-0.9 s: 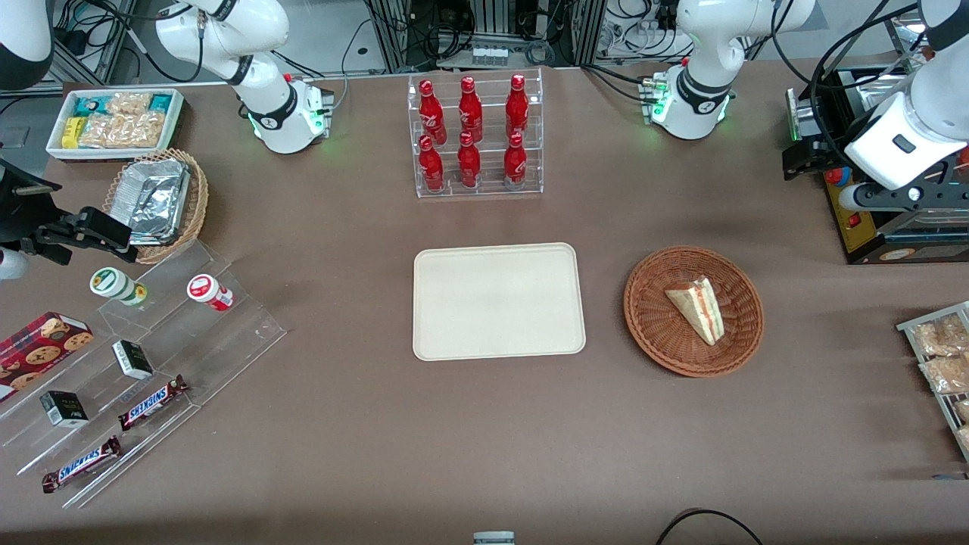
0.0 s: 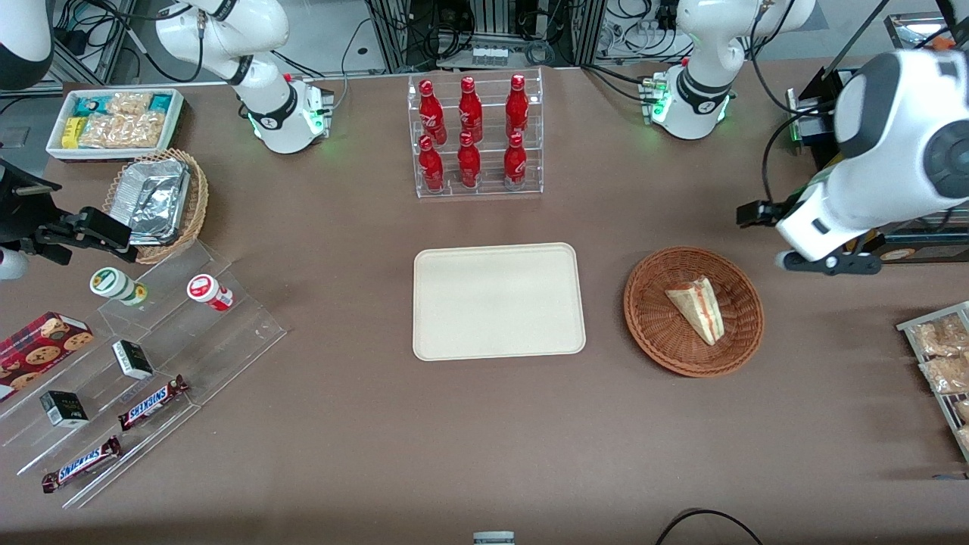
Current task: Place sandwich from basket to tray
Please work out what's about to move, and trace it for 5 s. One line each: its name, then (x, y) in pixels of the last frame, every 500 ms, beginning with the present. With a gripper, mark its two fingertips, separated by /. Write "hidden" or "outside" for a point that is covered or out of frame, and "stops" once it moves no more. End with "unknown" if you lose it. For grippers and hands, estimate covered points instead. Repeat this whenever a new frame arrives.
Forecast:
triangular sandwich: (698, 309) (698, 309) (698, 309) (698, 309) (698, 309) (697, 308) (696, 303) (664, 298) (608, 296) (552, 303) (507, 303)
gripper: (745, 222)/(799, 224) (717, 252)/(765, 253) (697, 272)/(740, 261) (690, 286)/(726, 267) (683, 300)/(714, 276) (683, 300)/(705, 283) (692, 294)/(698, 289) (668, 269)/(674, 266) (601, 260)/(608, 258) (544, 272)/(551, 271) (503, 277)/(509, 276)

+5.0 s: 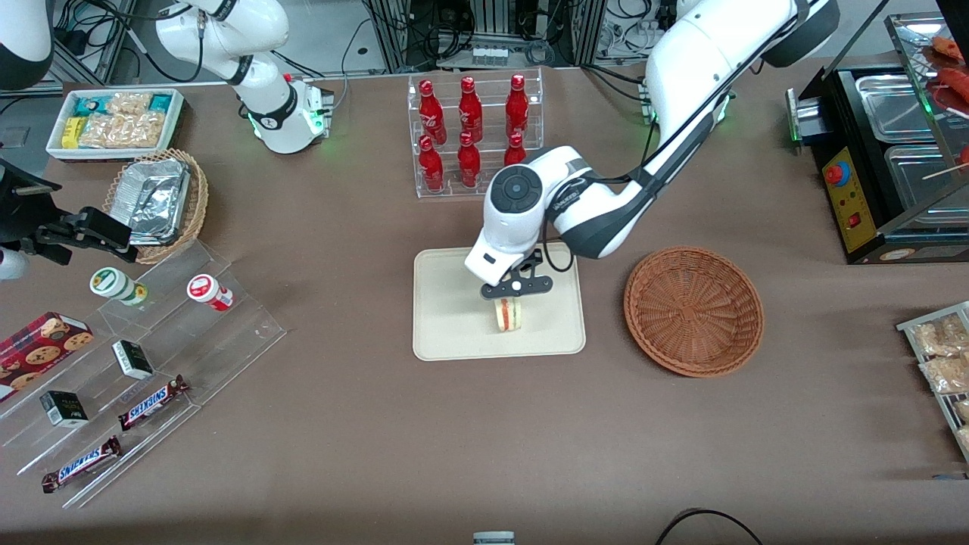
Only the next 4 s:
gripper: (504, 276)/(510, 275) (499, 284)/(505, 283) (496, 284)/(502, 283) (490, 284)/(504, 282) (483, 282)/(525, 274) (513, 266)/(559, 255) (580, 273)/(629, 261) (629, 277)/(680, 267) (691, 245)/(747, 242)

